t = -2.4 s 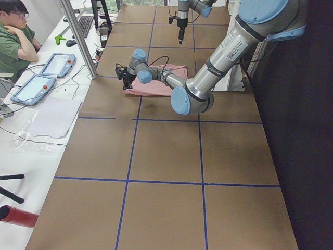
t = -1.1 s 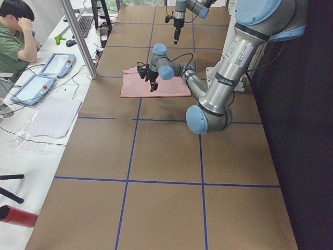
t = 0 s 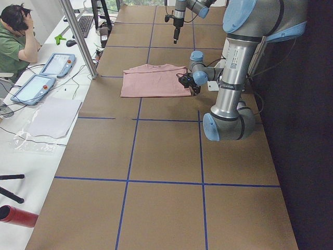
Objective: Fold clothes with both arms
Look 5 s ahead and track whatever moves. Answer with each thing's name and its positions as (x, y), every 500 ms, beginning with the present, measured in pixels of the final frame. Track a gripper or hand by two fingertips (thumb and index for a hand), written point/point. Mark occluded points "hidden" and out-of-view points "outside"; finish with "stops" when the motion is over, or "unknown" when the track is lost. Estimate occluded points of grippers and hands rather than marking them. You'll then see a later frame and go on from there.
hand on the left: (24, 20)/(22, 12) (24, 20)/(23, 12) (25, 19)/(24, 12) (26, 20)/(25, 12) (27, 20)/(27, 13) (27, 21)/(28, 14) (26, 23)/(28, 15) (24, 22)/(26, 15) (22, 21)/(24, 15) (25, 23)/(26, 16) (28, 24)/(27, 17)
robot's left gripper: (194, 95)/(185, 88) (195, 97)/(186, 90) (193, 97)/(185, 91) (191, 96)/(188, 93) (190, 93)/(189, 92) (188, 89)/(188, 89) stops
robot's right gripper: (174, 44)/(176, 41) (174, 44)/(176, 41) (174, 44)/(176, 40) (174, 44)/(176, 40) (174, 44)/(176, 40) (172, 50)/(175, 45) (174, 64)/(178, 59) (176, 70)/(181, 65) (177, 71)/(182, 66) (179, 73)/(184, 66) (180, 72)/(183, 68)

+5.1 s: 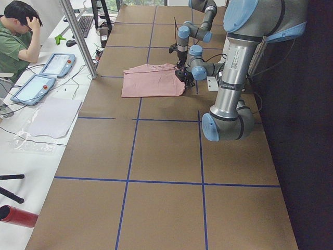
pink shirt: (154, 81) (154, 80) (156, 80) (159, 79) (163, 79) (160, 79) (156, 80) (153, 80) (151, 79) (150, 79) (148, 78)
hand on the left: (29, 24)/(27, 18) (26, 23)/(27, 17) (22, 23)/(24, 18) (17, 25)/(15, 22) (11, 28)/(6, 26) stops
robot's left gripper: (186, 88)/(185, 88) (186, 89)/(186, 88) (187, 88)/(187, 88) (196, 83)/(196, 83) (195, 78)/(194, 78) (173, 77)/(173, 77) (167, 79)/(167, 79) (146, 81)/(146, 81) (130, 89)/(126, 82) (126, 92)/(122, 81) (112, 105)/(113, 92)
robot's right gripper: (180, 71)/(182, 68) (179, 69)/(180, 69) (180, 67)/(181, 67) (189, 65)/(189, 64) (185, 63)/(185, 63) (170, 60)/(171, 60) (159, 64)/(160, 64) (145, 64)/(146, 64) (128, 63)/(133, 61) (123, 52)/(129, 48) (130, 27)/(132, 22)

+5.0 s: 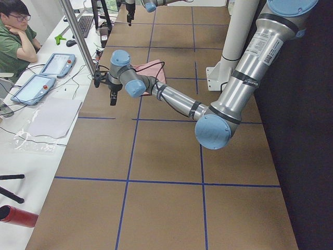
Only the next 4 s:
robot's left gripper: (113, 104)/(113, 91) (100, 126)/(107, 113) (109, 151)/(119, 136) (124, 170)/(132, 153) (128, 177)/(135, 160) (132, 183)/(140, 166) (134, 185)/(141, 167) (136, 185)/(141, 167) (138, 185)/(141, 167)
robot's right gripper: (129, 28)/(132, 23) (142, 9)/(142, 4) (153, 5)/(152, 2) (157, 1)/outside (158, 1)/outside (161, 5)/(162, 2) (161, 9)/(162, 5) stops

